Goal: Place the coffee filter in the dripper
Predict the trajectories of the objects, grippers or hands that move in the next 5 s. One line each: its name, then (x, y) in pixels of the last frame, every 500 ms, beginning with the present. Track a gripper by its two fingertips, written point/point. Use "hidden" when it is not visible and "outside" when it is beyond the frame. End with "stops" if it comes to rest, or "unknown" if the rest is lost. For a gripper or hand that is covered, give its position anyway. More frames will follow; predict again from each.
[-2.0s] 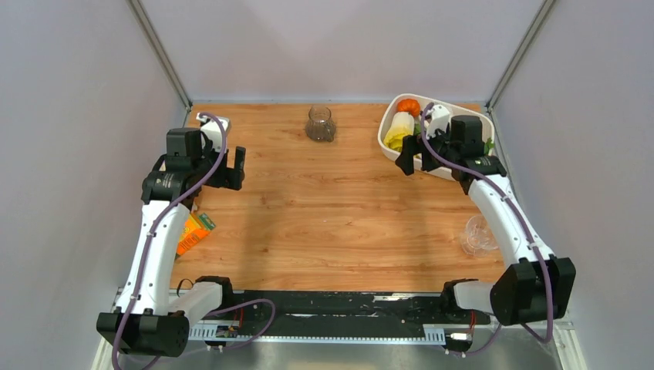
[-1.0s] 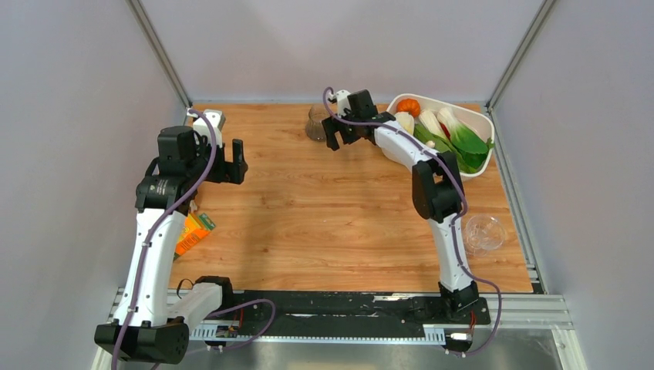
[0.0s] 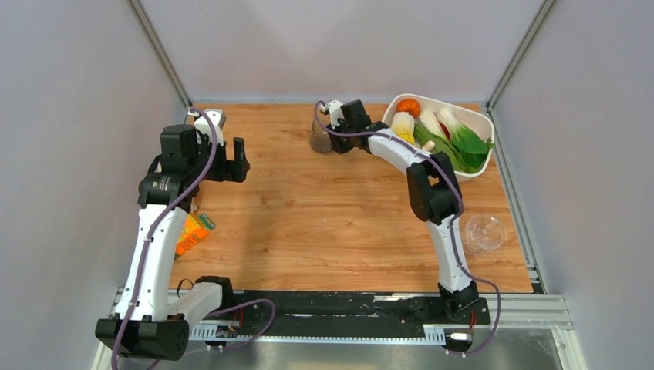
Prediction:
smoky glass carafe: (323, 136) (333, 182) (332, 207) (334, 214) stops
clear coffee dripper: (482, 234) (482, 234) (482, 234) (482, 234) (482, 234) (482, 234) (482, 234) (475, 226) (446, 214) (435, 214) (435, 213)
robot's left gripper: (218, 161)/(248, 165) (226, 169)/(254, 173) (228, 171)/(256, 176) (228, 171)/(256, 177) (230, 170)/(257, 179) (237, 170)/(262, 180) (239, 172)/(264, 182) (238, 172)/(264, 182) (238, 171)/(263, 181) (239, 170)/(264, 180) (245, 172)/(268, 184)
robot's right gripper: (334, 148)/(337, 146) (350, 193)/(352, 190) (352, 224)/(353, 221) (351, 231)/(354, 215) (370, 214)/(377, 185) (492, 223)/(514, 200) (513, 256)/(531, 233) (488, 246)/(502, 227) (451, 232)/(464, 218) (453, 239)/(463, 225) (464, 219)/(473, 197)

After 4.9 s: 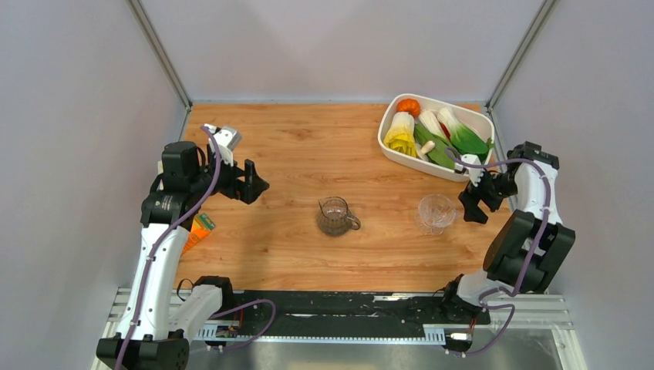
clear coffee dripper: (435, 214) (433, 212) (431, 212) (427, 210) (420, 197) (345, 198) (329, 195) (333, 197) stops
robot's right gripper: (465, 219)/(475, 197) (453, 225)/(458, 204) (449, 221)/(450, 213) (447, 219)/(448, 216) (441, 203)/(441, 199) (367, 202)/(367, 198) (349, 201)/(350, 198) (352, 206)/(354, 203) stops

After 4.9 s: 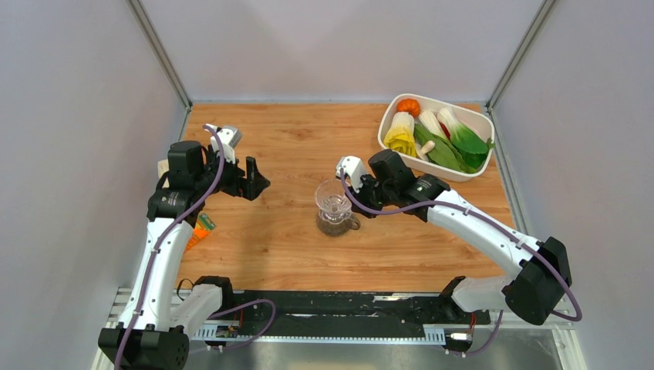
robot's left gripper: (244, 172)/(268, 181) (244, 172)/(268, 181) (244, 173)/(268, 182) (237, 172)/(262, 183) (200, 157)/(232, 165) (175, 173)/(198, 170) (169, 178)/(182, 175) (169, 195)/(175, 193) (155, 169)/(160, 168) stops
robot's right gripper: (352, 210)/(355, 205) (351, 211)/(355, 204) (346, 219)/(358, 195) (362, 210)/(376, 182) (372, 202)/(389, 180) (372, 195)/(389, 175) stops

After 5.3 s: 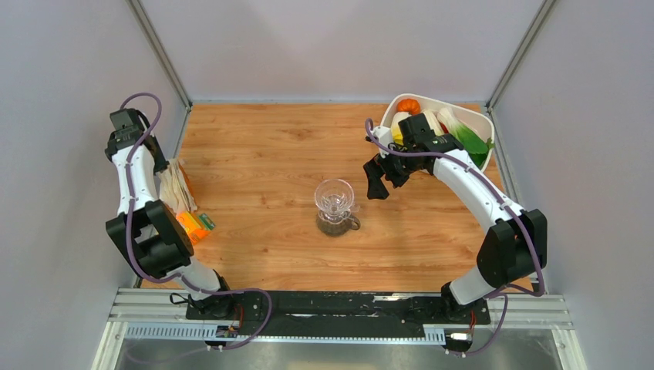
white paper coffee filter: (170, 183) (170, 183) (164, 180) (163, 158) (210, 145) (280, 166) (306, 182) (311, 181) (310, 177) (325, 166) (337, 152)
robot's left gripper: (154, 173)/(160, 171) (155, 173)/(161, 171) (157, 167)/(157, 167) (147, 143)/(147, 143) (205, 121)/(205, 121) (265, 147)/(265, 147) (294, 167)/(294, 167) (298, 167)/(298, 167) (295, 154)/(295, 154) (280, 125)/(291, 145) (312, 146)/(317, 174)
robot's right gripper: (369, 196)/(386, 179) (369, 199)/(386, 182) (369, 198)/(386, 182) (368, 195)/(384, 177) (363, 179)/(377, 157) (344, 176)/(349, 147) (317, 187)/(314, 154) (305, 189)/(305, 189) (312, 182)/(312, 182) (325, 173)/(325, 173) (347, 141)/(347, 141)

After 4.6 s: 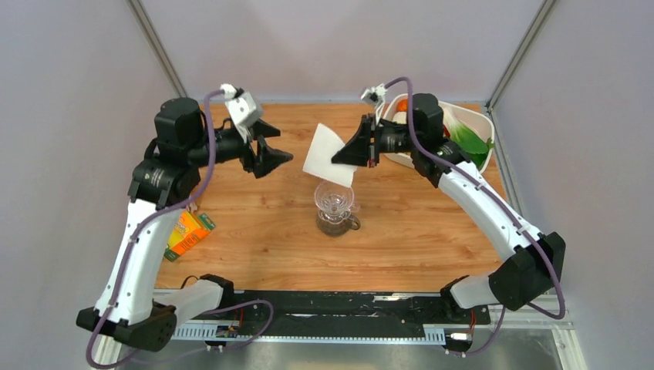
white paper coffee filter: (329, 156) (339, 151) (341, 153) (328, 147) (332, 142) (344, 140) (349, 119) (347, 112) (339, 118) (331, 124) (332, 166)
robot's left gripper: (281, 132)/(293, 155) (319, 147)/(321, 174) (341, 158)/(341, 163) (323, 141)/(323, 141) (331, 148)/(331, 148) (334, 150)/(334, 150) (305, 106)/(318, 112) (334, 97)/(352, 100) (346, 106)/(351, 106) (336, 113)/(336, 113) (343, 167)/(343, 167)
robot's right gripper: (332, 159)/(332, 159) (348, 141)/(348, 141) (342, 149)/(342, 150) (377, 119)/(379, 114) (370, 155)/(369, 128) (348, 152)/(348, 152) (372, 109)/(372, 109) (348, 118)/(348, 118) (340, 120)/(341, 120) (340, 146)/(366, 113) (349, 173)/(354, 143)

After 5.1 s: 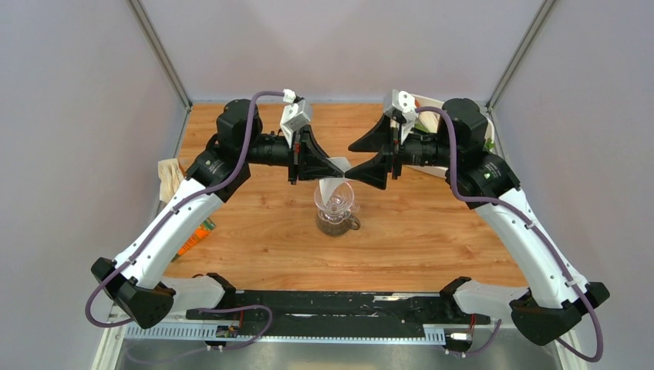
white paper coffee filter: (332, 178) (338, 179) (340, 182) (339, 180) (339, 181) (337, 183) (335, 184) (332, 196) (332, 197) (331, 200) (327, 205)
robot's left gripper: (344, 173)/(344, 173) (342, 170)/(341, 182) (332, 183)/(332, 183) (329, 185)/(329, 186) (324, 167)/(323, 188) (318, 170)/(318, 170) (311, 163)/(310, 177) (320, 173)/(319, 179) (321, 177)/(320, 183) (321, 182)/(321, 182) (325, 188)/(325, 188)
robot's right gripper: (345, 173)/(348, 149) (344, 164)/(344, 164) (345, 179)/(346, 156) (343, 175)/(343, 174) (343, 178)/(343, 178) (343, 180)/(343, 180) (346, 184)/(346, 184) (342, 196)/(342, 195) (342, 197)/(342, 196) (340, 199)/(340, 199) (338, 202)/(338, 201)

